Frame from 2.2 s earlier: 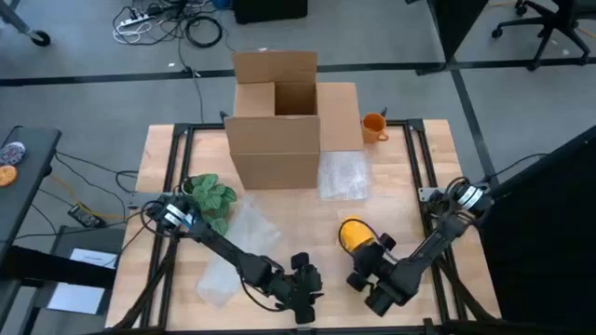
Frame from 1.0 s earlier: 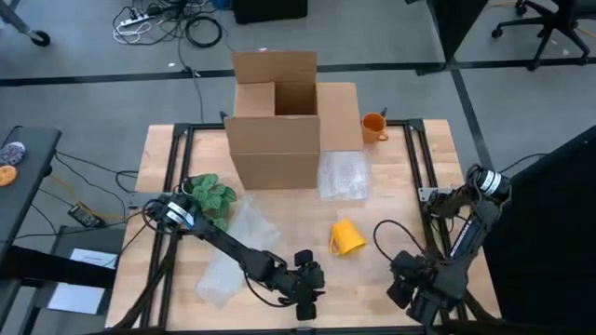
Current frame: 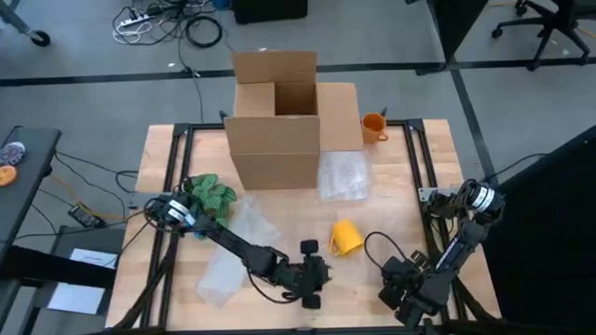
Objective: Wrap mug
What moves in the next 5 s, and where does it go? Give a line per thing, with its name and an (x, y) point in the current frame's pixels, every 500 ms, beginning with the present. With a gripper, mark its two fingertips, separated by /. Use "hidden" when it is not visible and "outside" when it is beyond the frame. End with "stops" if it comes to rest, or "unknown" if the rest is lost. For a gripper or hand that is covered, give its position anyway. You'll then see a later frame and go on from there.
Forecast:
yellow mug: (346, 236) (345, 237) (343, 235) (340, 231) (336, 226) (333, 229) (331, 231) (331, 231) (328, 227) (338, 226) (342, 226)
left gripper: (332, 267)/(332, 278) (336, 254)/(336, 265) (338, 246)/(338, 255) (335, 243)/(336, 250) (332, 241)/(333, 245) (333, 244)/(334, 248) (321, 246)/(322, 251) (305, 261)/(307, 268) (300, 265)/(302, 271) stops
right gripper: (383, 279)/(389, 269) (379, 278)/(386, 268) (378, 279)/(384, 269) (380, 285)/(386, 275) (382, 290)/(388, 280) (375, 280)/(382, 270) (355, 262)/(363, 250) (335, 246)/(344, 236) (325, 239)/(335, 231) (333, 237)/(342, 231) (335, 235)/(343, 233)

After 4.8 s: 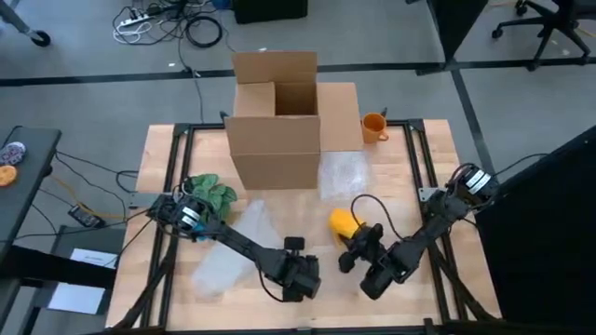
yellow mug: (346, 225) (338, 226) (338, 226) (336, 221) (332, 221) (329, 224) (327, 226) (325, 227) stops
left gripper: (301, 267)/(303, 273) (301, 265)/(303, 271) (304, 254)/(305, 261) (302, 253)/(303, 259) (295, 256)/(296, 263) (292, 258)/(293, 265) (292, 260)/(293, 266) (293, 261)/(294, 268) (294, 262)/(295, 269) (298, 262)/(299, 269) (303, 255)/(304, 262)
right gripper: (339, 235)/(348, 232) (331, 234)/(338, 234) (332, 234)/(338, 234) (331, 229)/(337, 228) (328, 230)/(336, 229) (326, 234)/(334, 233) (323, 236)/(332, 234) (321, 238)/(330, 236) (324, 243)/(332, 239) (344, 248)/(351, 240) (360, 249)/(365, 240)

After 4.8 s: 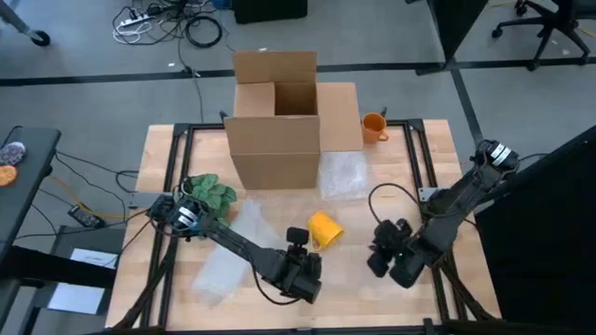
yellow mug: (324, 230) (324, 230) (321, 229) (320, 229) (327, 240) (340, 243) (332, 242) (328, 244) stops
left gripper: (303, 261)/(304, 267) (304, 247)/(305, 254) (294, 251)/(294, 257) (293, 254)/(294, 260) (287, 257)/(288, 262) (288, 261)/(289, 266) (307, 260)/(308, 267) (318, 260)/(319, 267) (324, 261)/(325, 266) stops
right gripper: (369, 248)/(374, 238) (346, 250)/(351, 244) (318, 246)/(325, 242) (318, 241)/(322, 240) (333, 252)/(336, 249) (348, 253)/(352, 250) (340, 253)/(344, 251) (336, 257)/(340, 252) (337, 261)/(340, 252) (354, 267)/(353, 256) (378, 283)/(377, 273)

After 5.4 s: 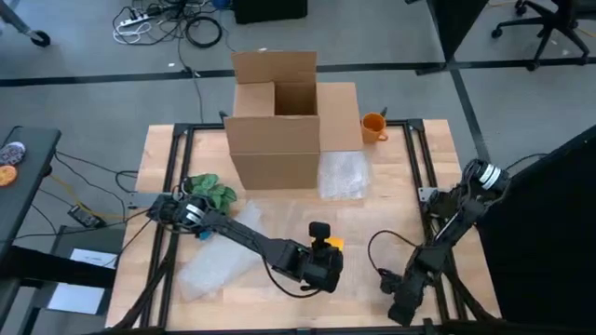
left gripper: (325, 255)/(326, 263) (325, 255)/(326, 263) (325, 255)/(326, 263) (326, 255)/(327, 263) (326, 263)/(327, 273) (345, 282)/(346, 286) (351, 283)/(351, 286) (354, 272)/(354, 279) (359, 261)/(359, 271) (363, 260)/(364, 266) (368, 259)/(368, 262)
right gripper: (382, 282)/(379, 272) (364, 294)/(367, 282) (384, 301)/(386, 289) (372, 287)/(375, 276) (359, 273)/(362, 262) (352, 251)/(356, 245) (354, 249)/(357, 244) (358, 257)/(360, 251) (362, 268)/(363, 261) (363, 276)/(363, 270) (364, 285)/(363, 278)

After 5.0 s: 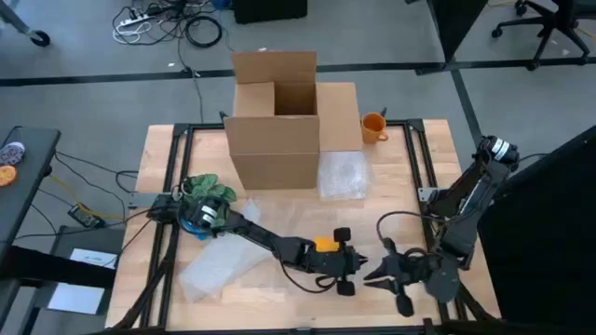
left gripper: (368, 259)/(368, 262) (357, 250)/(357, 254) (346, 248)/(346, 252) (338, 248)/(338, 253) (333, 248)/(333, 253) (327, 249)/(327, 254) (320, 257)/(321, 264) (330, 265)/(329, 272) (341, 273)/(338, 280) (345, 260)/(342, 270) (341, 248)/(339, 259)
right gripper: (364, 285)/(363, 278) (369, 284)/(368, 278) (351, 269)/(352, 263) (340, 263)/(342, 257) stops

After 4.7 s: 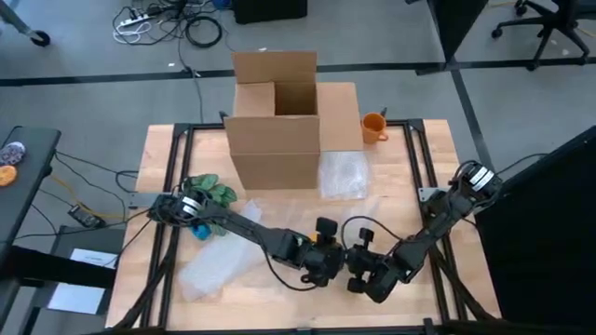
left gripper: (345, 255)/(342, 265) (339, 244)/(337, 255) (338, 240)/(337, 250) stops
right gripper: (341, 260)/(343, 254) (342, 261)/(344, 254) (342, 262)/(344, 255) (343, 263)/(345, 255) (343, 259)/(345, 252) (348, 250)/(351, 244) (369, 241)/(373, 233) (385, 228)/(390, 220) (391, 219)/(397, 212) (391, 216)/(397, 210) (381, 220)/(386, 214)

